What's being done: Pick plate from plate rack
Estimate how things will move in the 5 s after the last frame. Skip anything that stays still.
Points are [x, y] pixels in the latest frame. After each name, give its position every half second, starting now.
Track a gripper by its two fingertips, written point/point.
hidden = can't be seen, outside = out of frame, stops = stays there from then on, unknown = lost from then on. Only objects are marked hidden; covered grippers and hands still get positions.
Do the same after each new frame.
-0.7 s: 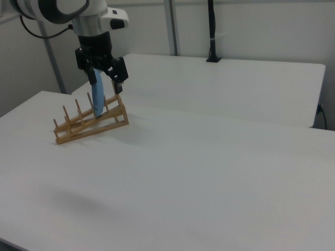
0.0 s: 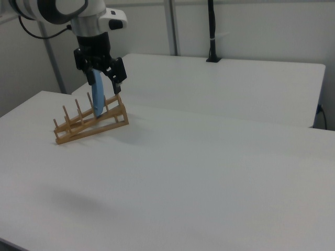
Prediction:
gripper: [118, 92]/[94, 84] [121, 96]/[95, 90] [117, 73]/[95, 69] [104, 73]/[87, 67] [102, 83]/[89, 79] [106, 83]/[95, 80] [105, 82]/[98, 80] [104, 81]/[98, 79] [99, 79]/[96, 78] [97, 73]/[96, 73] [100, 74]/[93, 73]

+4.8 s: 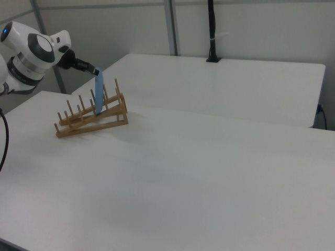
blue plate: [99, 91] [99, 86] [99, 82] [98, 85] [96, 98] [95, 111] [106, 134] [116, 156] [124, 174] stops
gripper: [98, 73]/[95, 72] [103, 81]/[95, 79] [100, 81]/[99, 80] [101, 71]/[100, 71] [111, 77]/[110, 76] [113, 105]/[111, 104] [128, 144]/[126, 143] [141, 164]/[139, 163] [152, 169]/[140, 166] [160, 153]/[136, 145] [145, 114]/[126, 102]

